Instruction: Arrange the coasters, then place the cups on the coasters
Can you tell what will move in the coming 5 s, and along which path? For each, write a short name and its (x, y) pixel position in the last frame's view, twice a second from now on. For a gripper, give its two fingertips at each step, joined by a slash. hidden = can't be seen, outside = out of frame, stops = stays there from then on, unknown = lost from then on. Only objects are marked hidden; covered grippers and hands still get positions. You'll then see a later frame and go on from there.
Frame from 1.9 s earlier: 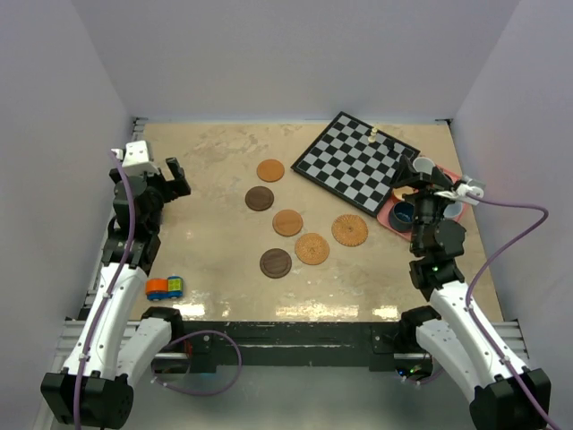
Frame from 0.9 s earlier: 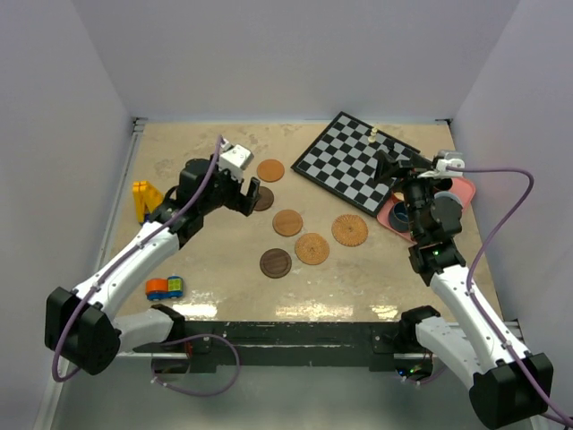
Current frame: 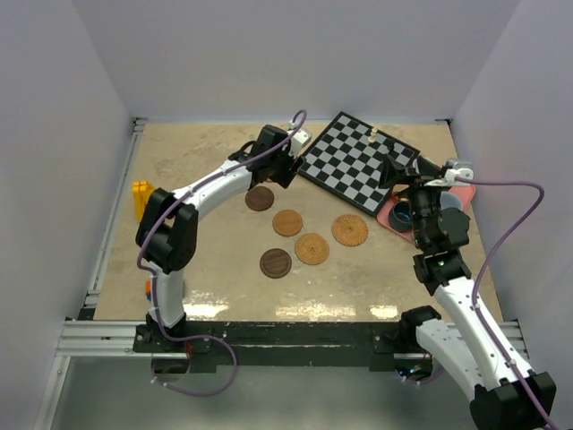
smooth light wooden coaster: (270, 170) hidden (270, 170) (265, 169) hidden hidden (209, 168) (197, 168) stops
robot's left gripper: (276, 166)/(292, 178) (281, 173)/(290, 181) (277, 169)/(284, 174) (275, 172)/(281, 176) (256, 171)/(260, 173) (237, 170)/(241, 172) (218, 170)/(223, 171) (204, 169)/(208, 170) (202, 169)/(206, 170) (197, 167)/(208, 170) (194, 142)/(213, 147)

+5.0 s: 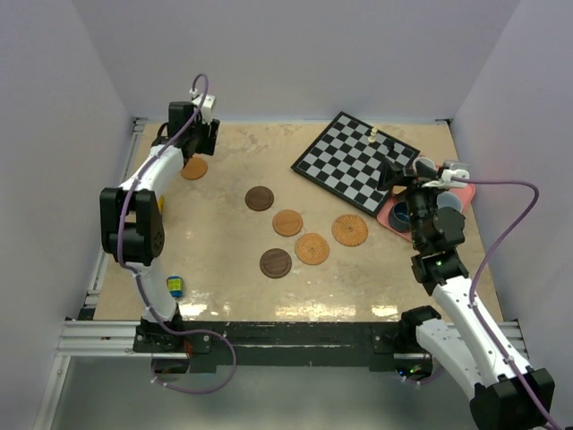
dark brown wooden coaster: (259, 198) (259, 198) (259, 198) (259, 198) (259, 198) (259, 198) (256, 196) (247, 194) (245, 189) (246, 188) hidden
robot's left gripper: (194, 139)/(213, 144) (181, 139)/(213, 145) (176, 167)/(208, 170) (169, 166)/(203, 166) (167, 166)/(201, 165) (166, 165)/(200, 164) (166, 165)/(200, 164) (162, 165)/(197, 163) (160, 166)/(194, 164) (202, 174)/(230, 180) (251, 181)/(267, 188)
robot's right gripper: (384, 158)/(416, 161) (341, 160)/(369, 155) (273, 205)/(295, 190) (267, 213)/(283, 196) (265, 216)/(279, 199) (262, 212)/(275, 196) (259, 209)/(269, 195) (249, 209)/(259, 195) (239, 213)/(251, 199) (269, 169)/(287, 158) (303, 156)/(325, 147)

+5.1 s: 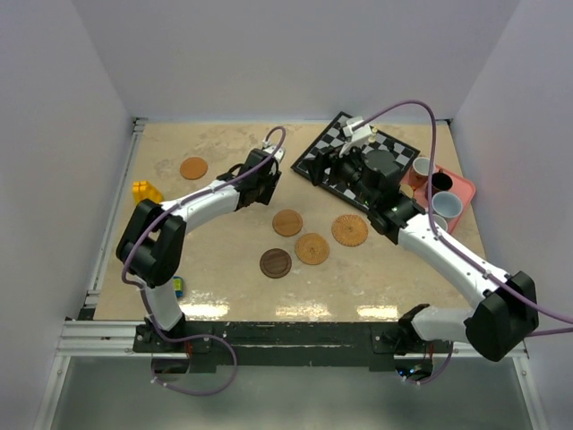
robot's left gripper: (252, 187)/(266, 194) (258, 187)/(268, 192) (253, 188)/(261, 192) (252, 186)/(257, 188) (249, 186)/(252, 186) (241, 186)/(243, 187) (234, 185)/(236, 186) (229, 184)/(231, 185) (226, 183)/(228, 184) stops

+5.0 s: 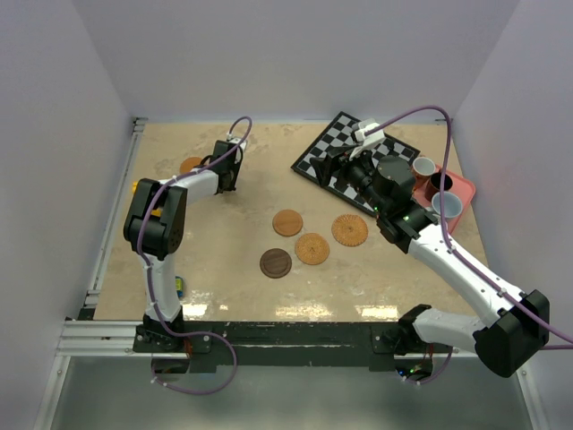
woven rattan coaster: (312, 248) (312, 248) (312, 248) (312, 248) (312, 248) (312, 248) (312, 244) (305, 232) (292, 219) (278, 205) (265, 198)
smooth light wooden coaster: (287, 222) (287, 222) (287, 222) (287, 222) (287, 222) (287, 222) (287, 221) (283, 220) (279, 221) (275, 222) (272, 223)
robot's left gripper: (223, 182)/(227, 183) (221, 182)/(229, 184) (224, 159)/(240, 165) (214, 175)/(243, 184) (213, 179)/(242, 187) (222, 181)/(249, 191) (224, 183)/(251, 192) (226, 184)/(253, 193) (228, 184)/(254, 194) (218, 180)/(247, 189) (196, 175)/(227, 178)
robot's right gripper: (311, 158)/(334, 148) (309, 160)/(335, 148) (307, 170)/(332, 159) (293, 221)/(313, 213) (300, 237)/(322, 232) (298, 253)/(326, 247) (298, 251)/(327, 246) (307, 228)/(332, 228) (299, 206)/(321, 205) (282, 197)/(302, 195) (257, 197)/(277, 193)

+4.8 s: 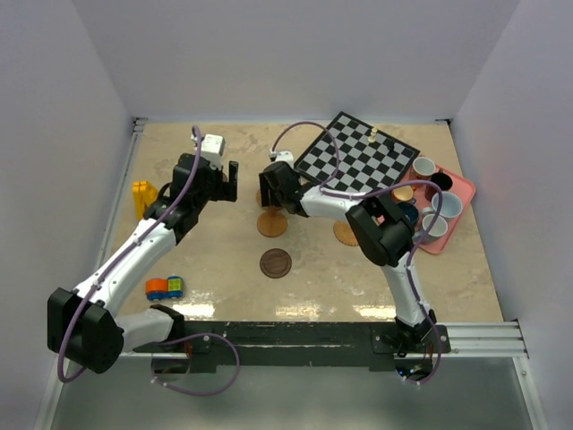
woven rattan coaster: (271, 197) (258, 198) (245, 200) (244, 200) (244, 200) (244, 200) (244, 199) (242, 197) stops
robot's left gripper: (205, 176)/(235, 181) (194, 174)/(225, 177) (193, 174)/(224, 176) (192, 174)/(223, 177) (192, 175)/(224, 177) (191, 175)/(223, 177) (184, 174)/(216, 175) stops
robot's right gripper: (266, 198)/(287, 195) (247, 198)/(266, 194) (240, 196)/(260, 193) (241, 203)/(266, 196) (251, 211)/(273, 198) (252, 213)/(269, 200) (249, 212)/(264, 200) (246, 209)/(259, 199) (242, 207)/(255, 197) (240, 207)/(252, 196) (237, 208)/(250, 197)

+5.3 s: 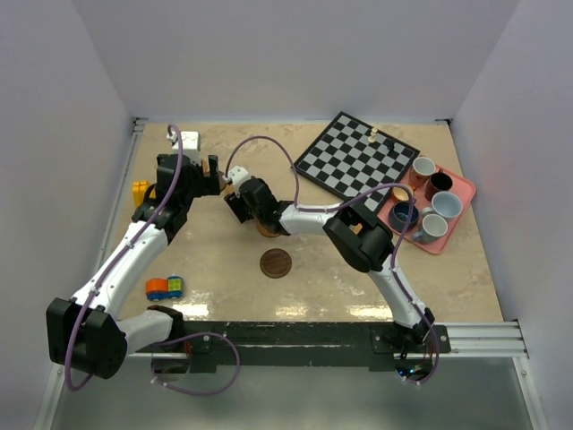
robot's right gripper: (237, 209)/(250, 198) (238, 210)/(257, 195) (256, 192)/(267, 186) (264, 200)/(273, 195) (262, 200)/(269, 196) (259, 199)/(266, 194) (256, 197)/(263, 193) (254, 196)/(262, 193) (254, 196)/(264, 192) (261, 199)/(284, 189) (267, 225)/(289, 209)

